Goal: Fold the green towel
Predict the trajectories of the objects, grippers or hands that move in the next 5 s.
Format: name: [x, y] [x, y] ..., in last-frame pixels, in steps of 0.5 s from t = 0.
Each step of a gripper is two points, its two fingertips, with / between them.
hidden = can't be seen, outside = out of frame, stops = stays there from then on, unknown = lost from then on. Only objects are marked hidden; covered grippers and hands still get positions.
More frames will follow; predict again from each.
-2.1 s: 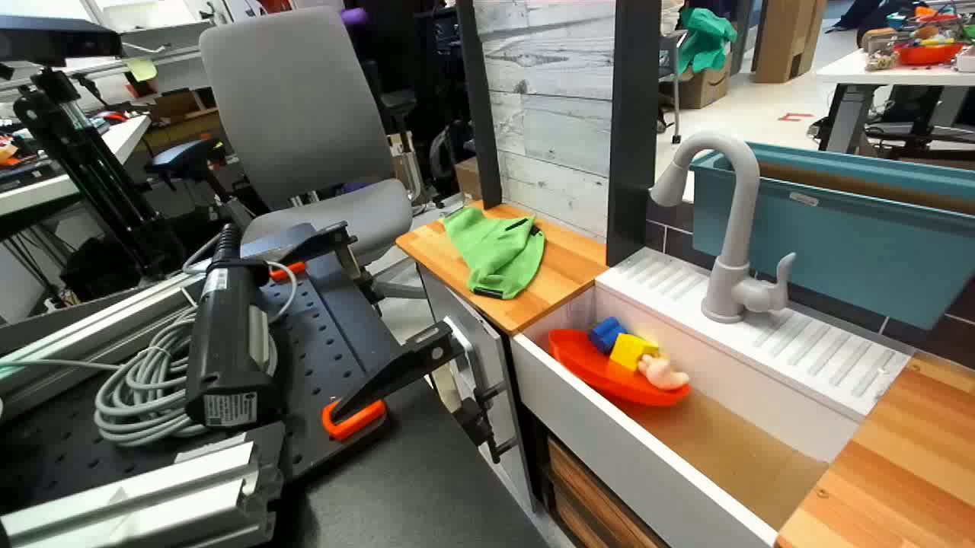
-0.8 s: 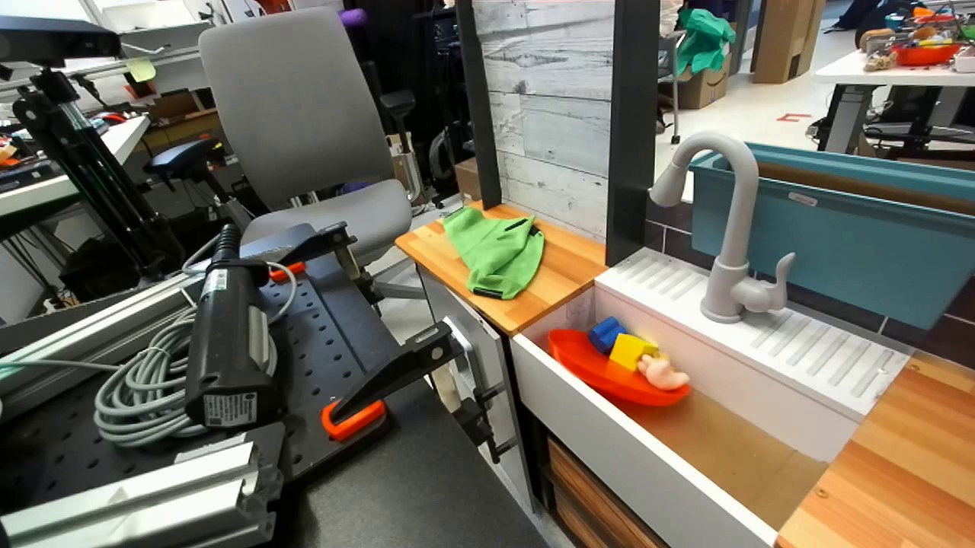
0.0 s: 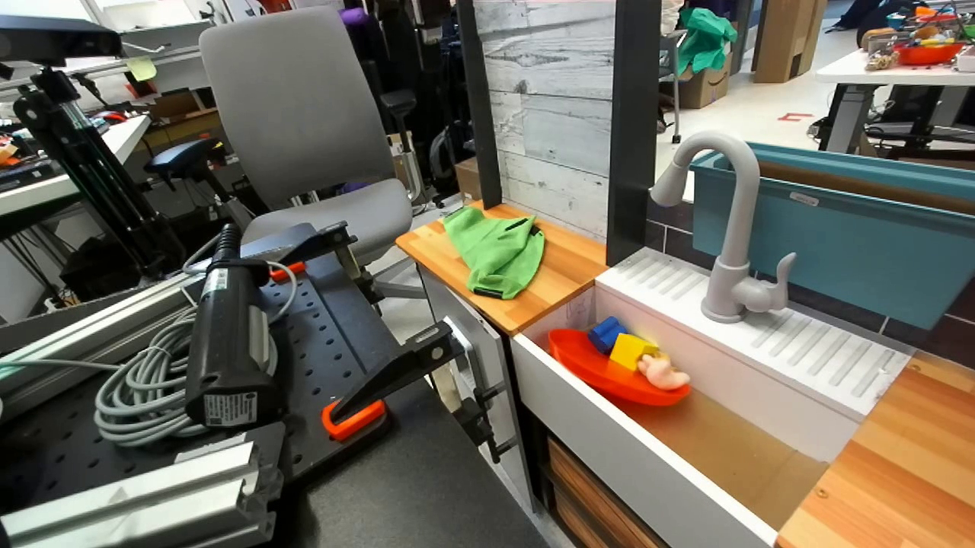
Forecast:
green towel: [498, 250] [498, 250] [498, 250] [498, 250] [498, 250] [498, 250] [498, 250] [500, 249] [504, 246] [519, 244] [531, 246]
gripper: [434, 70]/[401, 60] [461, 113]/[435, 94] [480, 163]/[459, 139] [501, 192]/[483, 169] [520, 217]/[504, 193] [525, 235]/[511, 211] [520, 243]/[507, 221] [522, 244]/[515, 233] [522, 239]/[521, 237] [539, 225]/[538, 224] [563, 221]/[553, 207]

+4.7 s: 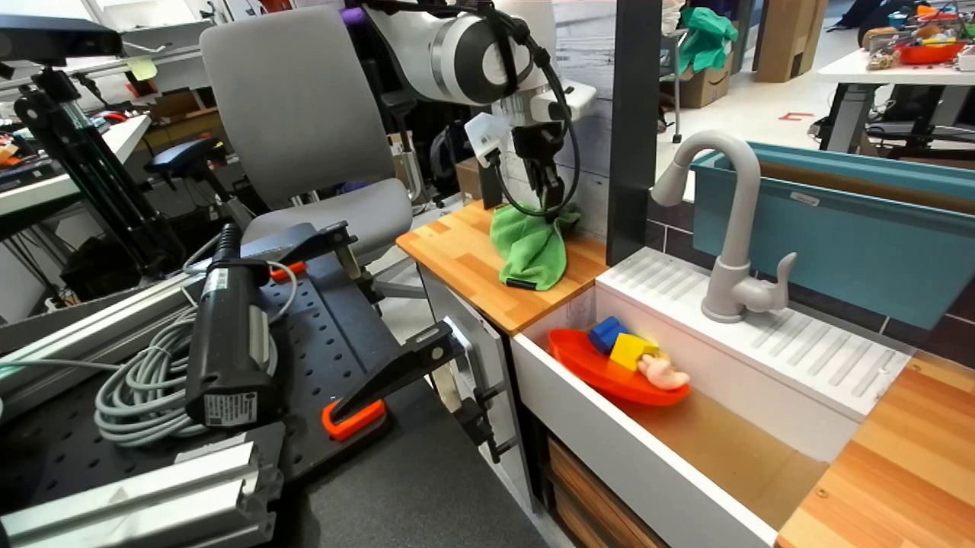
green towel: [530, 244] [532, 247] [532, 247] [530, 247] [526, 247] [507, 249] [495, 235] [511, 205] [513, 203] [490, 196] [472, 191]
gripper: [551, 221]/[548, 216] [562, 223]/[550, 205] [553, 238]/[539, 215] [547, 243]/[540, 231] [541, 238]/[540, 237] [519, 236]/[518, 235] [494, 202]/[493, 202] [513, 167]/[513, 166] [518, 169]/[517, 169] [487, 168]/[487, 168] [471, 148]/[470, 147]

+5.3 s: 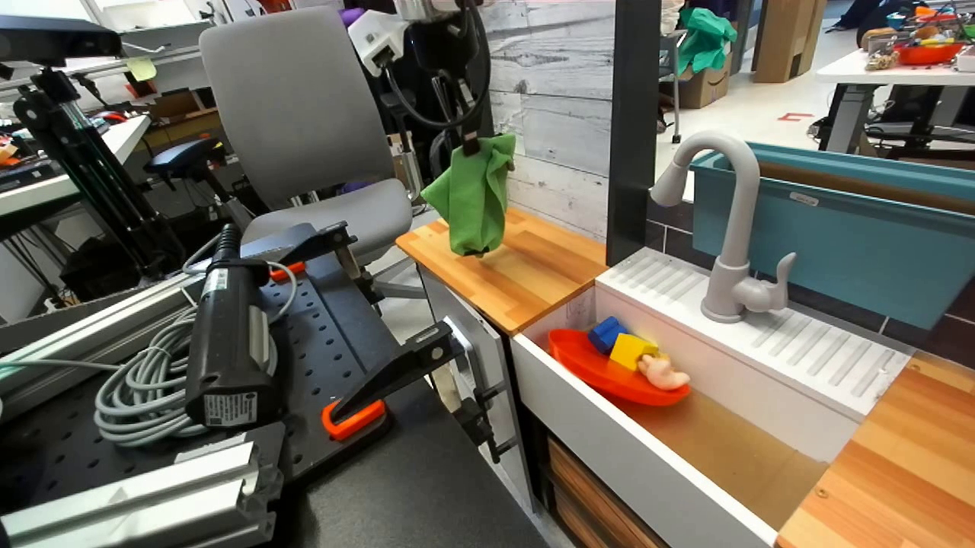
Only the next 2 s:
green towel: [472, 192] [478, 236] [483, 250] stops
gripper: [472, 151]/[472, 151] [478, 200]/[478, 199] [488, 217]/[487, 217] [495, 223]/[488, 216] [502, 215]/[483, 198]

